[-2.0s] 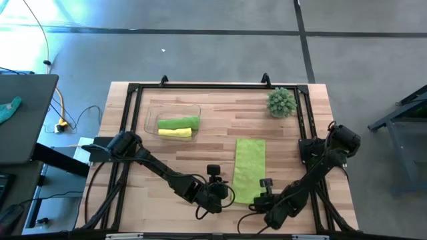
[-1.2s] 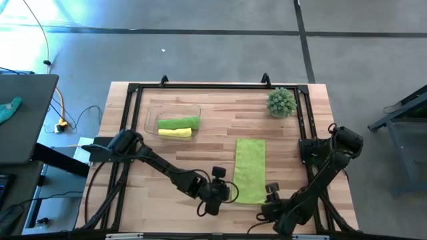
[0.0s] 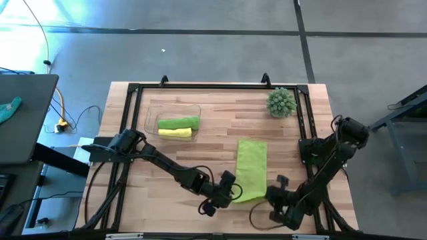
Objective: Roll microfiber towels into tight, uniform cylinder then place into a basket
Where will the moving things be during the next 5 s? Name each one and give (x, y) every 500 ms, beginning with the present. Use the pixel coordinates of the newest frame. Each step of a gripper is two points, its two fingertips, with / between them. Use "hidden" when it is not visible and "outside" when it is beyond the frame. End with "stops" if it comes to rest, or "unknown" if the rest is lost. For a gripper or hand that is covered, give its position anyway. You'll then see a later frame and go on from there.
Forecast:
robot's left gripper: (234, 194)/(230, 201) (239, 193)/(235, 200) (246, 187)/(243, 194) (243, 186)/(241, 194) (243, 185)/(241, 192) (242, 186)/(240, 193) (242, 187)/(240, 195) (244, 189)/(242, 197) (245, 184)/(244, 192) (242, 194)/(242, 195) (234, 207)/(233, 208)
robot's right gripper: (263, 198)/(263, 198) (266, 182)/(266, 182) (266, 182)/(266, 182) (271, 185)/(273, 181) (268, 198)/(267, 193) (267, 191)/(267, 184) (269, 188)/(269, 183) (268, 187)/(268, 187) (266, 188)/(266, 188) (264, 193)/(264, 192) (261, 207)/(261, 207)

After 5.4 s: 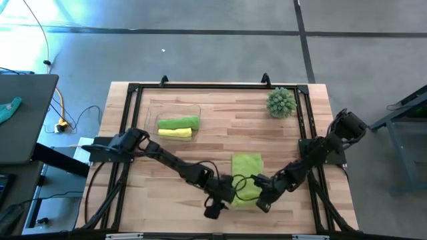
light green microfiber towel: (247, 180) (243, 171) (242, 166) (242, 165) (237, 167) (232, 170) stops
robot's left gripper: (230, 204)/(228, 209) (238, 206)/(233, 214) (235, 188)/(233, 196) (231, 185)/(231, 187) (225, 196)/(225, 196) (224, 197)/(224, 197) (226, 194)/(226, 194) (228, 193)/(228, 193) (229, 197)/(229, 197) (226, 194)/(226, 194) (216, 186)/(216, 190)
robot's right gripper: (259, 202)/(259, 202) (253, 193)/(253, 193) (250, 189)/(251, 189) (249, 188)/(249, 187) (257, 200)/(258, 196) (265, 185)/(264, 181) (256, 175)/(255, 167) (253, 187)/(249, 179) (247, 188)/(243, 182) (247, 188)/(247, 187) (246, 188)/(246, 188)

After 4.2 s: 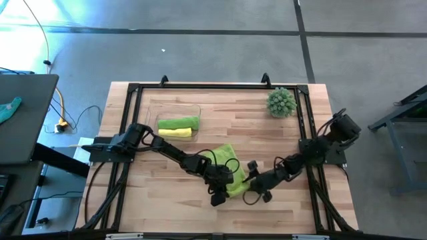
light green microfiber towel: (226, 171) (228, 170) (230, 170) (232, 169) (234, 169) (235, 169) (235, 169) (235, 169) (235, 170) (238, 171) (240, 171)
robot's left gripper: (228, 198)/(228, 198) (222, 190)/(222, 191) (220, 187)/(219, 193) (225, 184)/(224, 192) (221, 186)/(221, 192) (221, 187)/(221, 192) (222, 187)/(222, 192) (222, 187)/(222, 193) (222, 187)/(223, 192) (226, 186)/(226, 191) (225, 191)/(224, 198)
robot's right gripper: (247, 188)/(244, 181) (248, 189)/(247, 189) (245, 188)/(245, 188) (244, 187)/(244, 187) (245, 188)/(246, 185) (250, 192)/(248, 186) (246, 200)/(244, 191) (246, 198)/(244, 188) (249, 191)/(249, 182) (250, 190)/(250, 187) (252, 191)/(252, 191)

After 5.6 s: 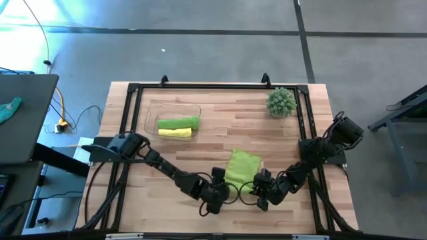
light green microfiber towel: (242, 172) (238, 182) (240, 178) (240, 176) (240, 176) (241, 175) (243, 174) (244, 172) (245, 172) (246, 172) (243, 179)
robot's left gripper: (229, 184)/(228, 191) (224, 201)/(224, 201) (226, 191)/(226, 191) (226, 191)/(226, 191) (227, 191)/(227, 191) (227, 190)/(227, 194) (224, 193)/(221, 199) (226, 195)/(223, 201) (231, 185)/(229, 191) (232, 180)/(230, 186) (225, 191)/(225, 191)
robot's right gripper: (251, 192)/(251, 192) (256, 202)/(255, 197) (251, 208)/(249, 204) (247, 203)/(245, 195) (246, 199)/(245, 191) (249, 198)/(250, 190) (250, 193)/(251, 191) (250, 193)/(251, 191) (249, 193)/(250, 192) (249, 195)/(250, 193) (252, 205)/(252, 199)

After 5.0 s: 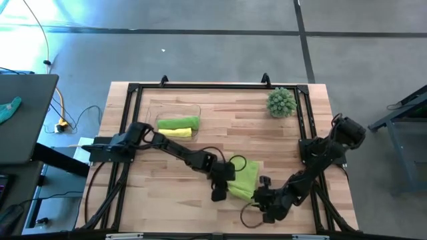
robot's left gripper: (225, 191)/(225, 191) (226, 188)/(226, 189) (226, 187)/(227, 188) (227, 188)/(227, 189) (227, 185)/(227, 187) (219, 192)/(216, 198) (228, 193)/(225, 198) (229, 180)/(227, 185) (226, 185)/(225, 191) stops
robot's right gripper: (252, 205)/(252, 199) (246, 203)/(245, 196) (246, 208)/(245, 202) (246, 194)/(246, 186) (248, 194)/(250, 188) (249, 191)/(249, 189) (247, 193)/(247, 192) (246, 194)/(247, 193) (250, 202)/(250, 195) (247, 200)/(246, 193) (246, 202)/(245, 193)

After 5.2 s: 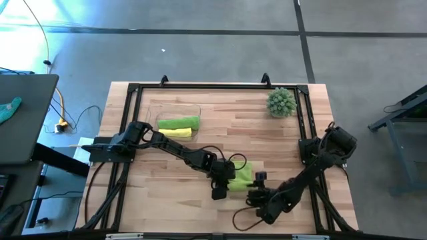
light green microfiber towel: (238, 176) (238, 176) (238, 176) (235, 179) (232, 178) (232, 179) (232, 182) (233, 185) (232, 184) (229, 182) (227, 180)
robot's left gripper: (226, 185)/(226, 191) (226, 185)/(226, 191) (226, 185)/(226, 190) (221, 192)/(220, 198) (224, 188)/(223, 194) (219, 179)/(219, 185) (218, 186)/(218, 187) (219, 195)/(219, 195) (220, 193)/(220, 193) (220, 194)/(220, 194) (210, 186)/(209, 191)
robot's right gripper: (248, 196)/(247, 187) (247, 194)/(247, 185) (249, 191)/(250, 183) (250, 188)/(250, 187) (244, 189)/(244, 189) (243, 190)/(243, 189) (249, 188)/(250, 183) (248, 194)/(248, 189) (245, 201)/(244, 195) (243, 196)/(243, 189) (242, 194)/(242, 187)

